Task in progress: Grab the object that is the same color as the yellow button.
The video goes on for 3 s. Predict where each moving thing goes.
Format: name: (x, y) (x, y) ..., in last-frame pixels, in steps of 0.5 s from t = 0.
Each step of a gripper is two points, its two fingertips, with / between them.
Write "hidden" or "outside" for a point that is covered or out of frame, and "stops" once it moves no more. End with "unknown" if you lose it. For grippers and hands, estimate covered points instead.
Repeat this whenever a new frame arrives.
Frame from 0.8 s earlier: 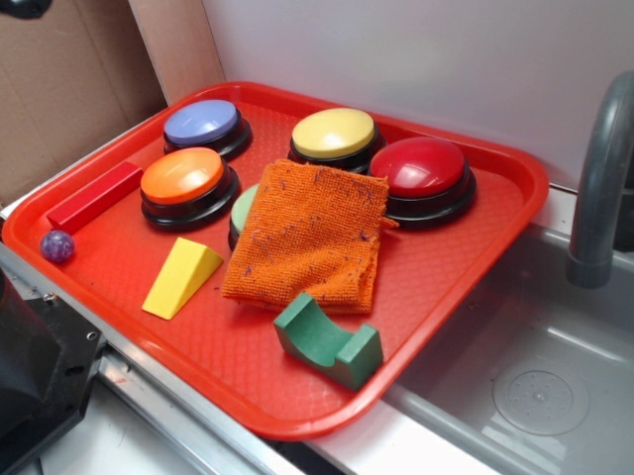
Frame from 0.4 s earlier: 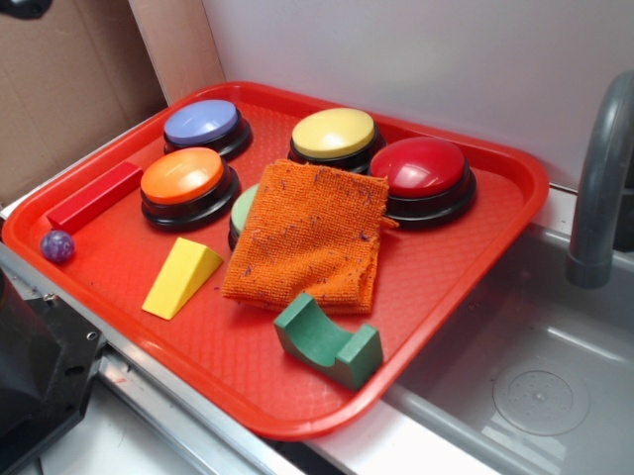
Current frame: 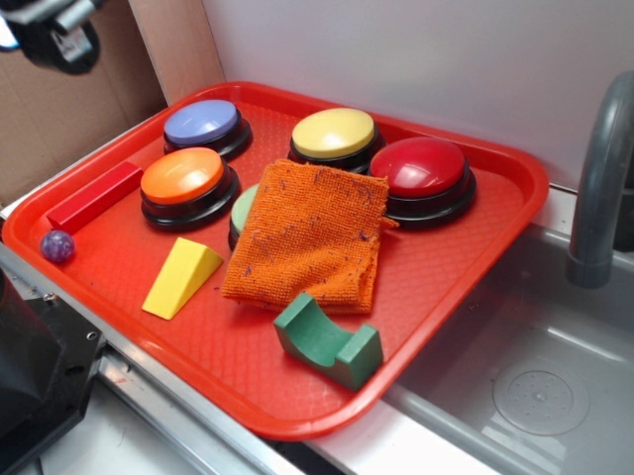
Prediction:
yellow wedge block: (181, 276) (181, 276) (181, 276) (181, 276) (175, 265) (166, 251) (161, 242)
robot's right gripper: (29, 53)/(85, 68) (108, 150)/(164, 167) (141, 207)/(199, 225) (156, 249)/(216, 266) (172, 266)/(230, 281) (168, 268)/(213, 280) (162, 197)/(205, 205)

